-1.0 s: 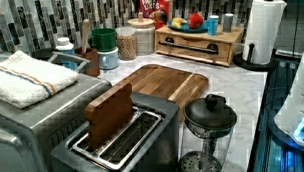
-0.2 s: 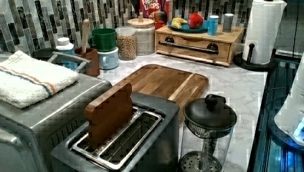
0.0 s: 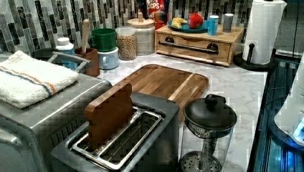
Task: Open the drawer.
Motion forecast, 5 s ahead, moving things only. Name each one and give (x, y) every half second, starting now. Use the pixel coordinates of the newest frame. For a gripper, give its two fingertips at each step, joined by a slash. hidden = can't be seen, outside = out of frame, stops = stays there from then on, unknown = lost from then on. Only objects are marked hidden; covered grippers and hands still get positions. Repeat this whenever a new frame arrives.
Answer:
black robot gripper: (146, 19)/(167, 13) (153, 22)/(168, 16) (159, 22)/(171, 15) (177, 27)/(186, 20) (175, 36)/(183, 28) (173, 45)/(181, 36) (172, 48)/(180, 39) (172, 50)/(180, 41) (173, 53)/(181, 43) (176, 57)/(185, 48) (179, 60)/(188, 51)

